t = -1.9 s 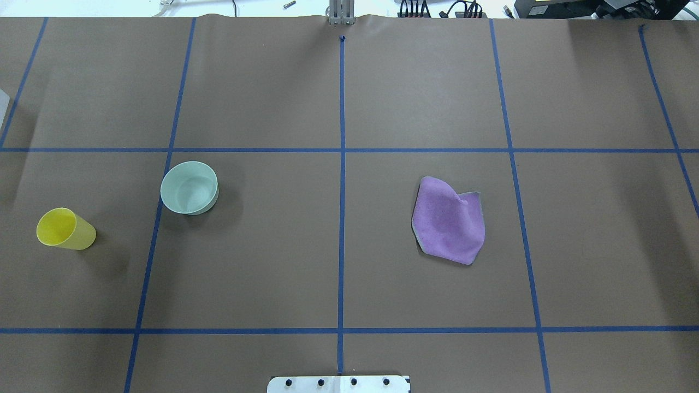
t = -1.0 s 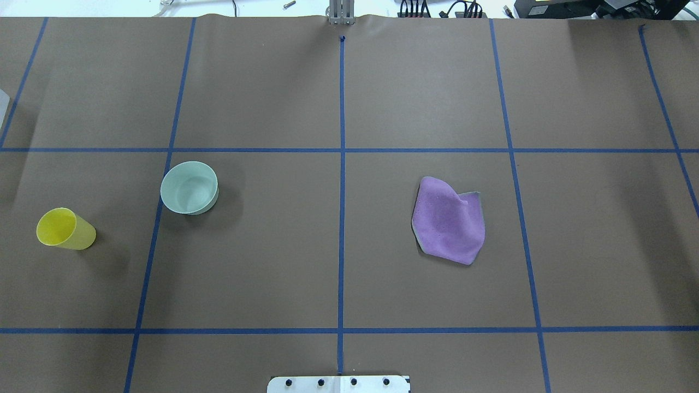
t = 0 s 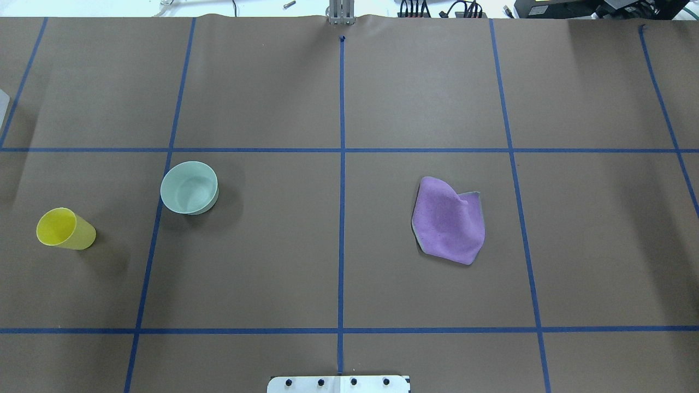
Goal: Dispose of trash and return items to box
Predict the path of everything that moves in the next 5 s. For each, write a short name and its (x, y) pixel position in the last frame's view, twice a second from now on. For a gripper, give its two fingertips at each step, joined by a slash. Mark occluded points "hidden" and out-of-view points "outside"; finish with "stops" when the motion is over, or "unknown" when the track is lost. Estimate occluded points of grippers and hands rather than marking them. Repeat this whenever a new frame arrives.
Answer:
robot's left gripper: outside outside outside outside outside outside outside outside outside outside (2, 193)/(48, 182)

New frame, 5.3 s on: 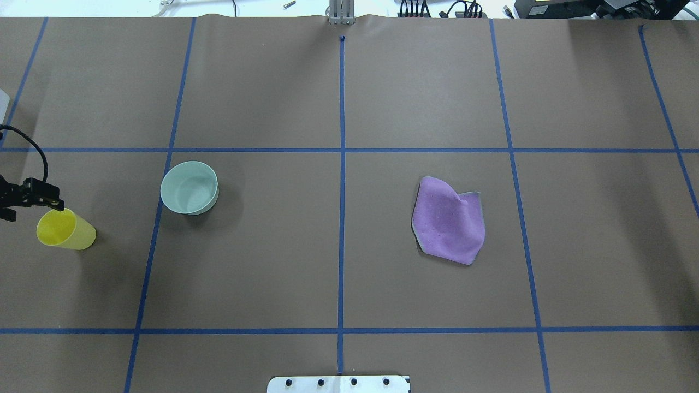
yellow plastic cup: (66, 229) (66, 229) (66, 229) (68, 228) (59, 229) (15, 211) hidden hidden hidden hidden hidden
robot's left gripper: (14, 212)/(58, 203) (5, 232)/(48, 225) (15, 233)/(55, 225) (36, 230)/(55, 226) (42, 229)/(43, 228) outside outside outside outside outside outside
robot's right gripper: outside outside outside outside outside outside outside (634, 145)/(679, 144) (526, 168)/(571, 168) (503, 172)/(548, 171) (503, 171)/(547, 170)

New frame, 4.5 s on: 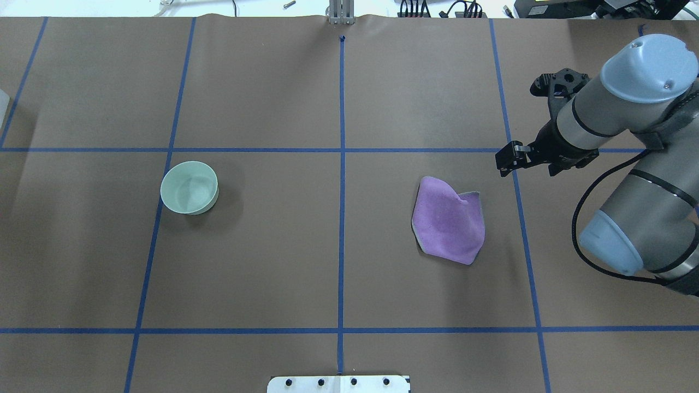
robot's right gripper: (503, 172)/(548, 171) (503, 171)/(547, 170) (502, 171)/(547, 170) (499, 169)/(544, 169) (496, 169)/(541, 169) (494, 172)/(539, 172) (485, 179)/(530, 179) (478, 184)/(522, 182) (453, 188)/(494, 188) (431, 204)/(471, 205) (437, 211)/(458, 211)

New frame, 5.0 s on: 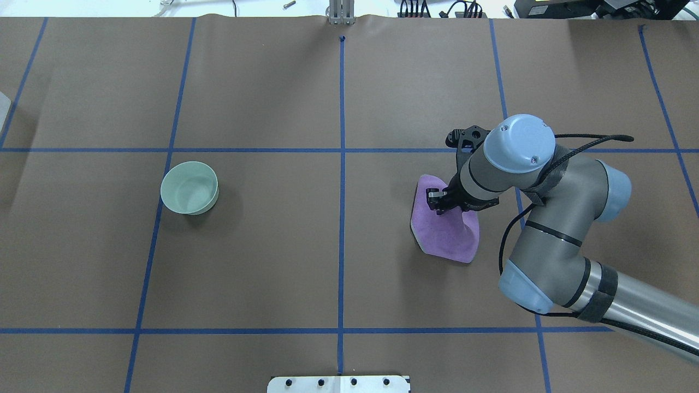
pale green bowl: (189, 188) (189, 188) (189, 188) (189, 188) (189, 188) (189, 188) (193, 186) (199, 173) (174, 131) (118, 86) (36, 45)
purple cloth: (444, 221) (476, 187) (508, 154) (539, 126) (569, 115) (599, 110) (648, 111) hidden hidden hidden hidden
robot's left gripper: outside (32, 78)/(74, 59) (83, 111)/(122, 94) (126, 160)/(165, 145) (146, 189)/(181, 177) (157, 196)/(182, 187) (169, 193)/(175, 191) (178, 184)/(178, 183) (157, 144)/(158, 144) (96, 93)/(97, 93) outside
robot's right gripper: (438, 209)/(457, 209) (469, 173)/(471, 173) (500, 136)/(502, 137) (544, 104)/(547, 105) (575, 91)/(577, 91) (606, 87)/(608, 87) (653, 88)/(656, 89) outside outside outside outside

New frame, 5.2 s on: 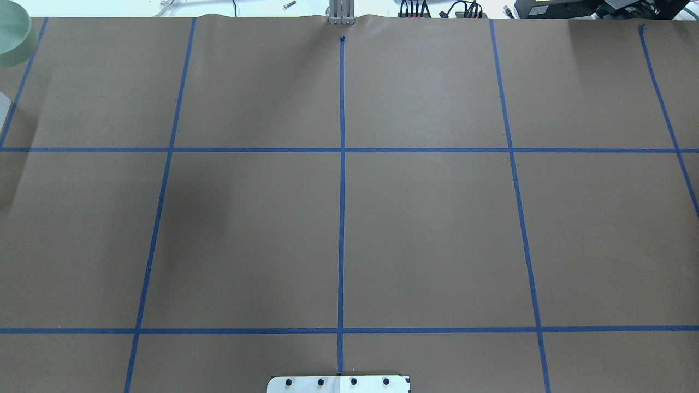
robot's right gripper: outside outside outside outside outside outside (698, 137)/outside (697, 137)/outside stops

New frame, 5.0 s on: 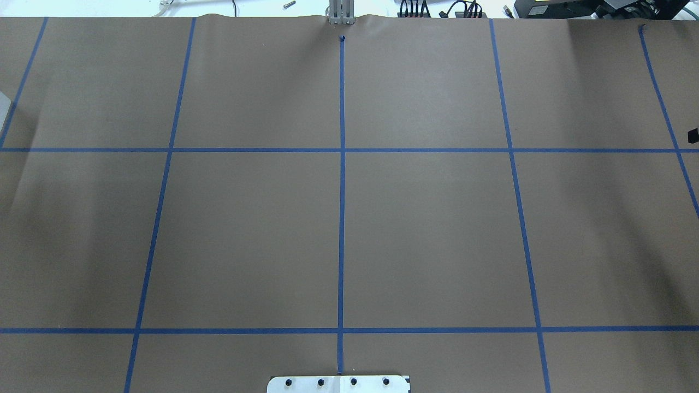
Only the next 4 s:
robot's right gripper: (692, 138)/outside outside outside outside outside outside outside stops

